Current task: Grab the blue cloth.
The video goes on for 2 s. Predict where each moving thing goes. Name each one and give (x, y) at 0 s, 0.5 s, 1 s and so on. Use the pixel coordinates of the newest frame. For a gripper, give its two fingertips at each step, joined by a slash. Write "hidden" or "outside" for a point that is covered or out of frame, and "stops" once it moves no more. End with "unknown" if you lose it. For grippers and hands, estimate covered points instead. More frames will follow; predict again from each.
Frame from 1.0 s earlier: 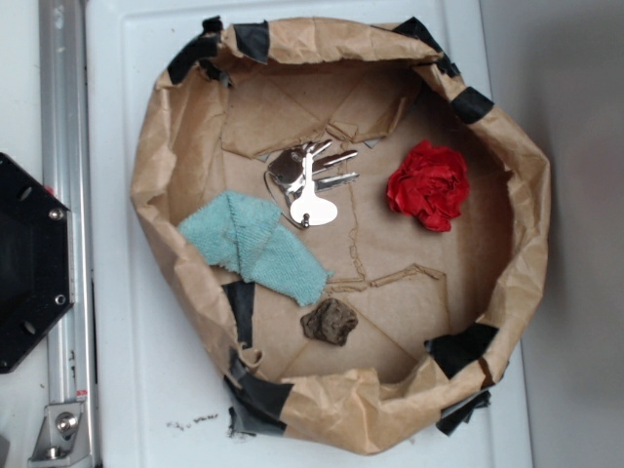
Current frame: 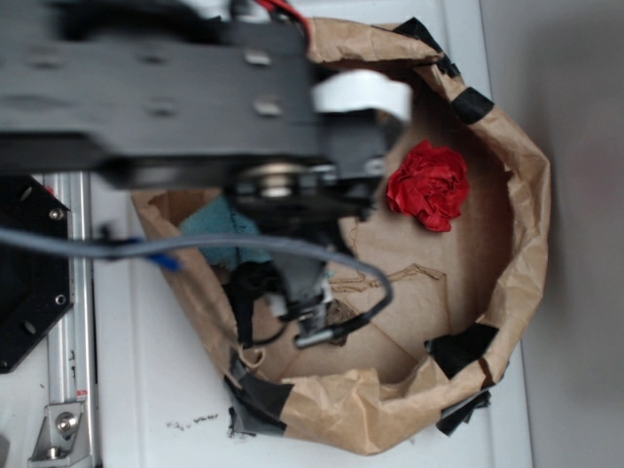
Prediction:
blue cloth: (253, 248) (251, 250) (244, 261) hidden hidden
black robot gripper: (258, 117)/(255, 219) (290, 159)/(267, 241) (255, 200)/(240, 278) (214, 227)/(207, 260) (200, 200)/(195, 232)

